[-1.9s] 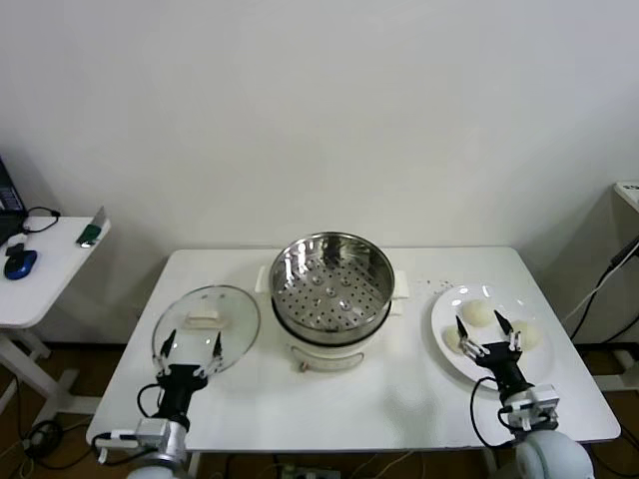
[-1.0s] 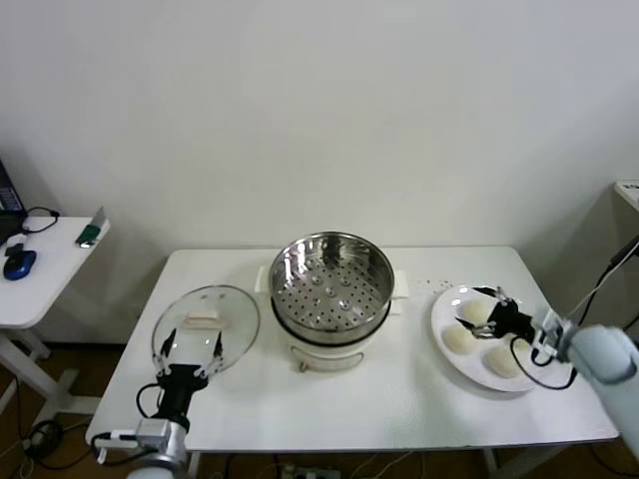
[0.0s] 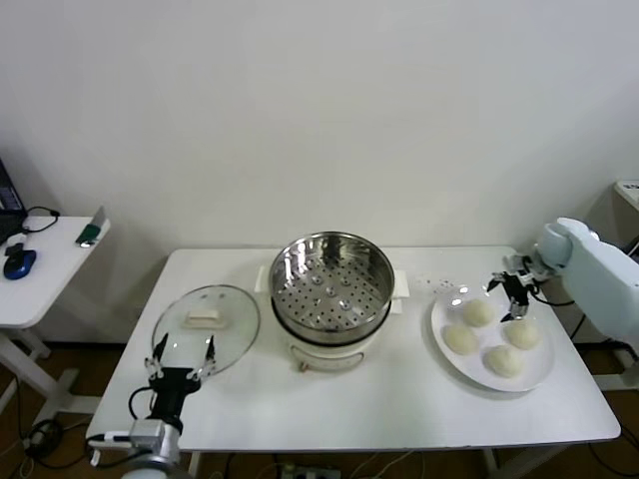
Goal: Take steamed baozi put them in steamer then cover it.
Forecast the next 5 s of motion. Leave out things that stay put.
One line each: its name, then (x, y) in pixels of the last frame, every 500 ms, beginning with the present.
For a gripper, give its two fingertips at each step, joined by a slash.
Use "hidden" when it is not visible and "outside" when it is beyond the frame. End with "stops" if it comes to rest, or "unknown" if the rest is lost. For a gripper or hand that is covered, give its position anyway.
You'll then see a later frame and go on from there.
white baozi: (477, 312) (477, 312) (477, 312) (477, 306) (456, 287) (402, 248) (354, 236) (330, 258) (329, 267) stops
robot's left gripper: (166, 333)/(210, 335) (165, 333)/(209, 335) (164, 335)/(208, 337) (163, 338)/(207, 340) (163, 340)/(207, 342) (168, 343)/(212, 345) (165, 344)/(210, 346) (165, 348)/(209, 350) stops
robot's right gripper: (490, 294)/(503, 324) (477, 297)/(491, 326) (475, 301)/(487, 328) (476, 299)/(488, 324) (458, 257)/(476, 279) (387, 215)/(414, 230) (328, 240)/(358, 244) (316, 262)/(346, 262) (314, 268)/(349, 268) (324, 255)/(359, 259) (377, 232)/(404, 259)

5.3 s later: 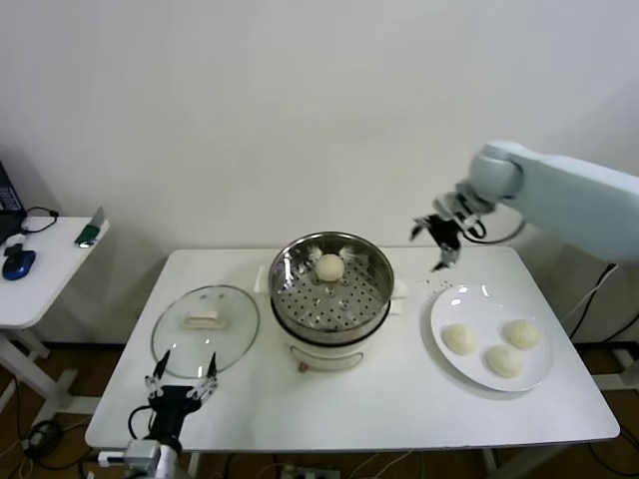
white baozi: (460, 338) (460, 338) (460, 338) (460, 338) (461, 318) (433, 259) (363, 238) (316, 264) (308, 279) (306, 289) (306, 297)
robot's left gripper: (168, 350)/(212, 351) (166, 352)/(211, 354) (167, 357)/(211, 359) (165, 358)/(209, 360) (166, 358)/(210, 360) (175, 356)/(219, 359) (178, 352)/(222, 357) (177, 358)/(221, 363) (180, 361)/(223, 366) stops
robot's right gripper: (428, 253)/(446, 285) (460, 304)/(472, 337) (464, 322)/(473, 355) (459, 328)/(468, 355) (461, 310)/(469, 335) (429, 241)/(436, 266) (354, 227)/(361, 252) (311, 258)/(318, 283) (306, 283)/(313, 307) (309, 276)/(318, 307) (365, 249)/(375, 281)

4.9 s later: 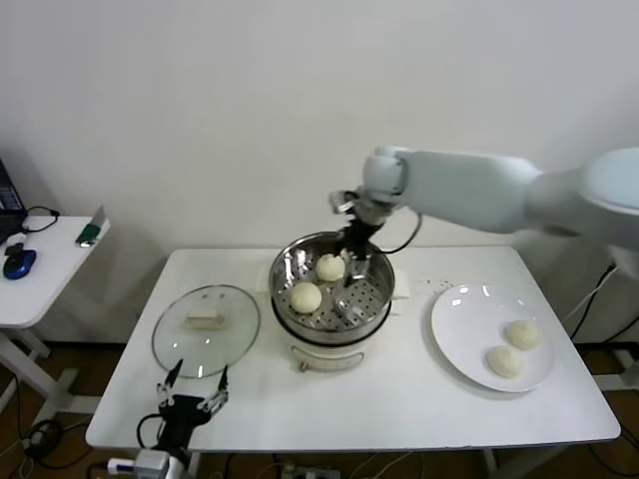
white baozi: (505, 360) (505, 360) (505, 360) (505, 360) (505, 360) (502, 351) (459, 305) (400, 260) (355, 282) (340, 311) (339, 313)
robot's left gripper: (181, 359)/(224, 364) (186, 360)/(229, 365) (184, 363)/(228, 367) (182, 363)/(226, 367) (182, 366)/(225, 369) (181, 366)/(225, 370) (183, 368)/(227, 372) (183, 370)/(226, 375) (179, 374)/(222, 379) stops
robot's right gripper: (348, 254)/(358, 285) (439, 267)/(449, 301) (490, 319)/(503, 354) (504, 341)/(517, 376) (505, 350)/(518, 382) (500, 340)/(512, 367) (456, 268)/(479, 291) (386, 242)/(417, 255) (334, 287)/(368, 287) (323, 315)/(359, 311) (328, 292)/(366, 291)

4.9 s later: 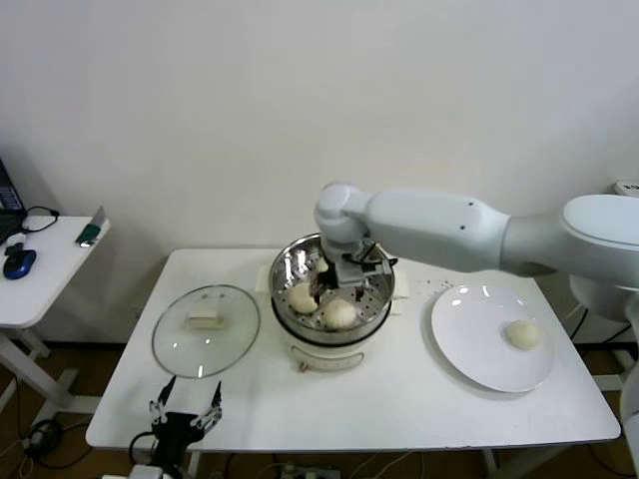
white baozi: (523, 334) (523, 334) (523, 334) (523, 334) (523, 334) (522, 333) (500, 319) (448, 291) (397, 262) (365, 253) (364, 270)
robot's left gripper: (174, 375)/(218, 380) (180, 371)/(224, 377) (183, 370)/(226, 376) (183, 373)/(226, 379) (183, 375)/(227, 381) (184, 377)/(227, 383) (186, 378)/(229, 385) (191, 369)/(234, 376) (190, 365)/(234, 372) stops
robot's right gripper: (323, 302)/(362, 300) (373, 248)/(407, 266) (464, 266)/(484, 298) (508, 304)/(524, 336) (525, 318)/(539, 350) (522, 321)/(533, 350) (515, 305)/(524, 332) (458, 232)/(464, 258) (387, 220)/(392, 245) (366, 248)/(371, 274) (366, 269)/(372, 296)

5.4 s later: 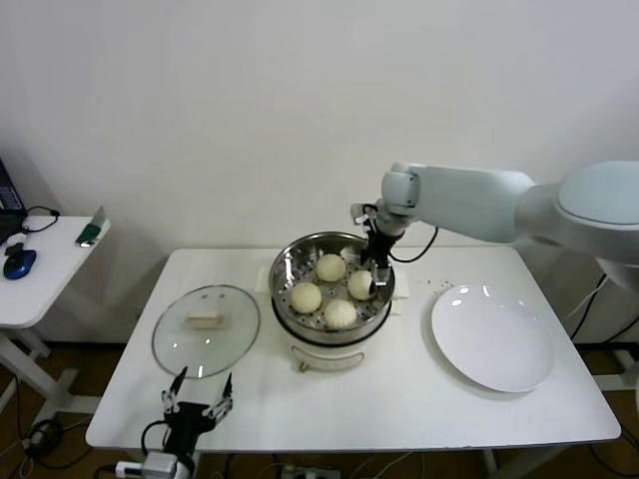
glass lid with white handle: (206, 331) (206, 331) (206, 331) (206, 331) (206, 331) (206, 331) (206, 331) (206, 331) (205, 329) (199, 325) (180, 320)
robot's left gripper: (186, 366)/(229, 372) (181, 361)/(224, 366) (178, 354)/(222, 361) (167, 347)/(211, 357) (167, 333)/(198, 355) (192, 317)/(207, 341) (198, 302)/(205, 325) (202, 292)/(206, 315) (203, 288)/(206, 305) (204, 294)/(205, 297) (183, 287)/(184, 289)
robot's right gripper: (366, 264)/(373, 294) (370, 227)/(375, 259) (390, 210)/(379, 243) (427, 211)/(400, 234) (476, 240)/(442, 252) (501, 267)/(465, 275) (499, 277)/(464, 284) (497, 281)/(461, 289) (493, 285)/(458, 294) stops

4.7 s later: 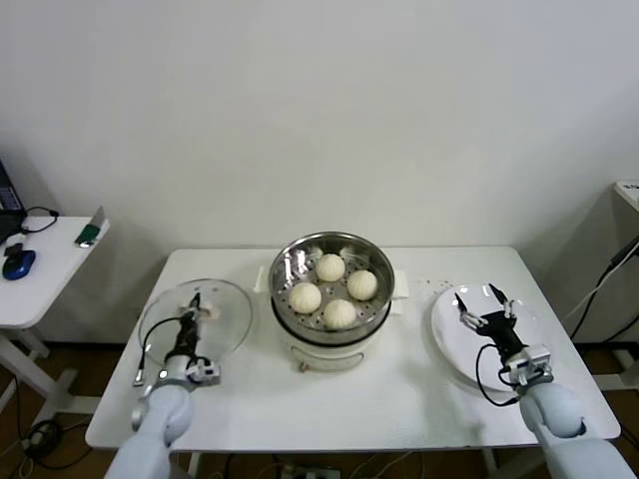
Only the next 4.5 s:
glass lid with white handle: (196, 324) (169, 317) (178, 297) (199, 278) (264, 271) (308, 277) (332, 279) stops
robot's left gripper: (200, 294)/(200, 296) (171, 284)/(172, 286) (148, 268)/(150, 271) (188, 240)/(189, 243) (258, 232)/(258, 234) (306, 238)/(306, 241) (332, 240)/(332, 243) (334, 242)/(334, 245) stops

